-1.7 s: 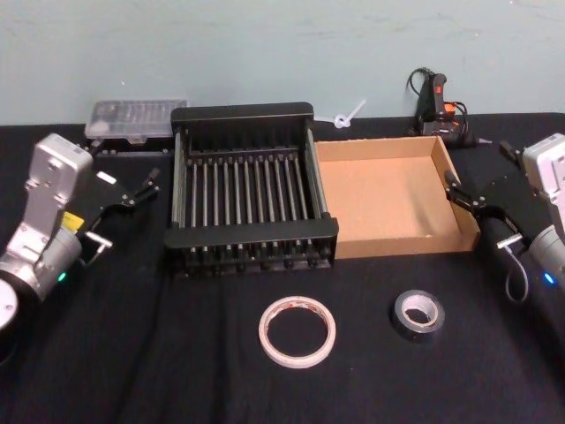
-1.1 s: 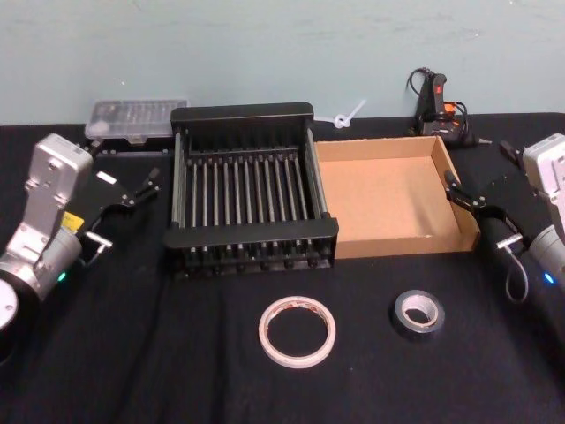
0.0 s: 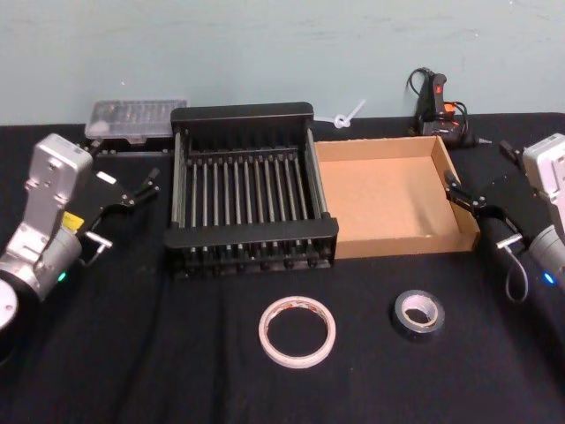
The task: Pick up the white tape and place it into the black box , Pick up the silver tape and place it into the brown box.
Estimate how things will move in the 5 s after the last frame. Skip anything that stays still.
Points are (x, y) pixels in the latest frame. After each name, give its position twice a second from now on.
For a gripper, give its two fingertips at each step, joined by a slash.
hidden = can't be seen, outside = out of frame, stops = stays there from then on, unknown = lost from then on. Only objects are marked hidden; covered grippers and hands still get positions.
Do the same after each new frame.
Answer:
robot's right gripper: (448, 171)/(500, 145) (450, 168)/(502, 143) (449, 162)/(502, 139) (435, 170)/(487, 150) (418, 224)/(466, 202) (420, 272)/(466, 248) (423, 295)/(468, 272) (421, 302)/(464, 277) (416, 301)/(458, 276) stops

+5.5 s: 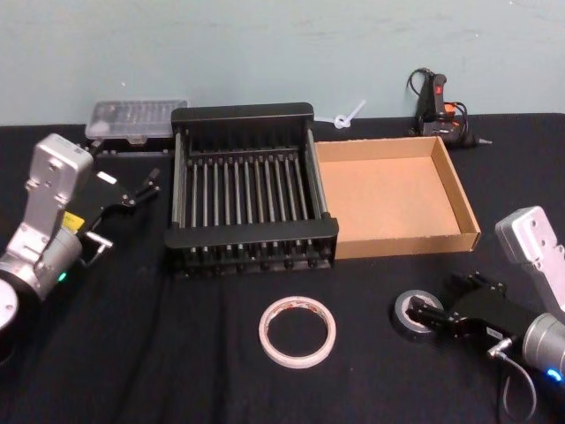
silver tape roll: (418, 315) (420, 311) (422, 307) (422, 276) (421, 233) (419, 175) (405, 154) (395, 164) (391, 182) stops
robot's right gripper: (414, 299)/(451, 277) (424, 293)/(442, 282) (431, 291)/(438, 286) (431, 271)/(438, 267) (434, 214)/(442, 210) (435, 154)/(443, 150) (417, 135)/(425, 132) (407, 142)/(414, 139) (401, 143)/(419, 135) (391, 147)/(429, 131) (389, 148)/(431, 130)

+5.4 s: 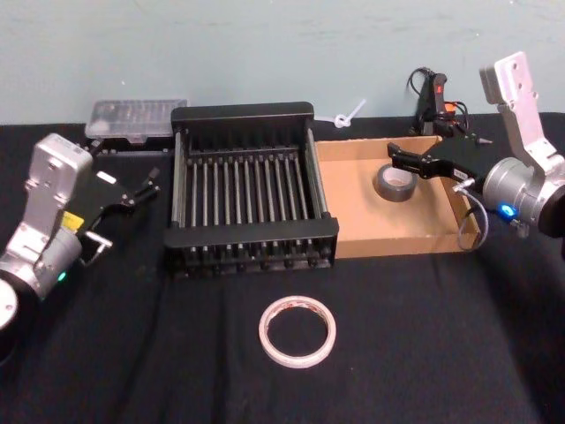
robot's right gripper: (390, 146)/(433, 126) (399, 165)/(442, 140) (398, 232)/(438, 201) (360, 276)/(396, 242) (314, 297)/(345, 258) (298, 301)/(327, 261) (299, 311)/(327, 269) (301, 321)/(328, 278) (297, 324)/(324, 282) stops

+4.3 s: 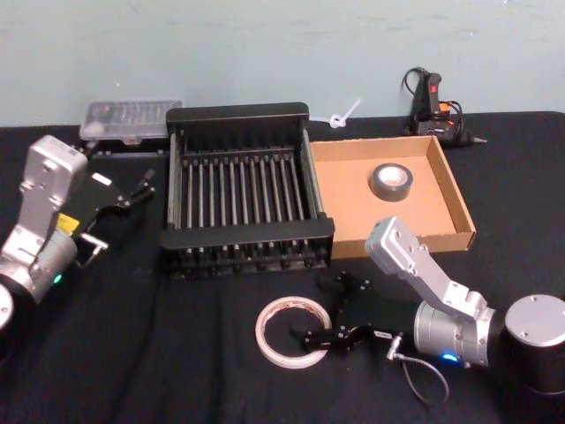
white tape roll: (297, 332) (297, 332) (297, 332) (295, 333) (303, 337) (305, 317) (312, 263) (319, 187) (304, 145) (290, 146) (276, 156)
robot's right gripper: (297, 326)/(324, 283) (297, 326)/(324, 284) (301, 319)/(319, 290) (309, 309)/(315, 299) (312, 307)/(315, 302) (311, 286)/(314, 281) (321, 227)/(324, 222) (332, 148)/(335, 143) (319, 113)/(323, 109) (300, 112)/(305, 109) (294, 131)/(298, 128)

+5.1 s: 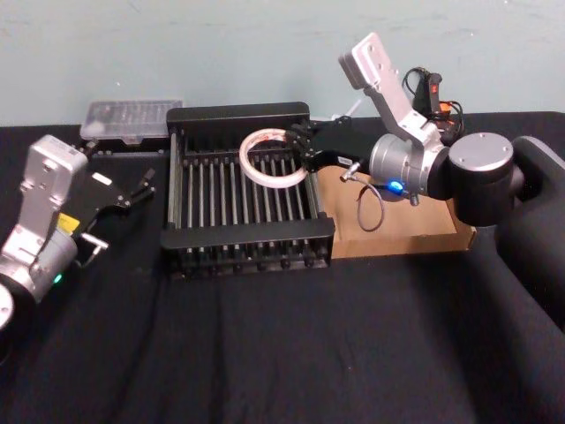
white tape roll: (274, 158) (268, 171) (267, 178) (272, 205) stops
robot's right gripper: (292, 134)/(296, 131) (287, 148)/(290, 144) (285, 154)/(288, 151) (279, 157)/(291, 146) (270, 163)/(298, 140) (268, 166)/(302, 137) (286, 148)/(322, 120) (350, 141)/(392, 115) (390, 161)/(436, 140) (398, 173)/(444, 154) (397, 173)/(444, 153)

